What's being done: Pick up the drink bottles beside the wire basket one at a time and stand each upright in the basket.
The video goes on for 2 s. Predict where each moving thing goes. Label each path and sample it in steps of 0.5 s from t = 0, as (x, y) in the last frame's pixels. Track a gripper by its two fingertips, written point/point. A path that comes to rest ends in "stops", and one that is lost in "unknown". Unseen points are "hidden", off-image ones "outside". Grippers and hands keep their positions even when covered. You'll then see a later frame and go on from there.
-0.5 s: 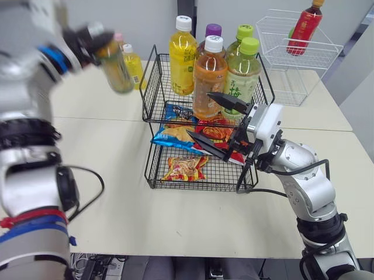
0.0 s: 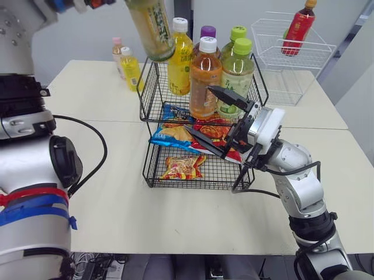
jasmine tea bottle with green label and white cap: (150, 21) (169, 65) (174, 75) stops
left gripper: outside (182, 32)/(166, 20) (172, 30)/(154, 19) (120, 21)/(101, 19) (90, 105)/(61, 96)
right gripper: (207, 87)/(184, 125) (210, 86)/(186, 124) (223, 73)/(196, 111) (280, 37)/(243, 74) (307, 102)/(282, 116)

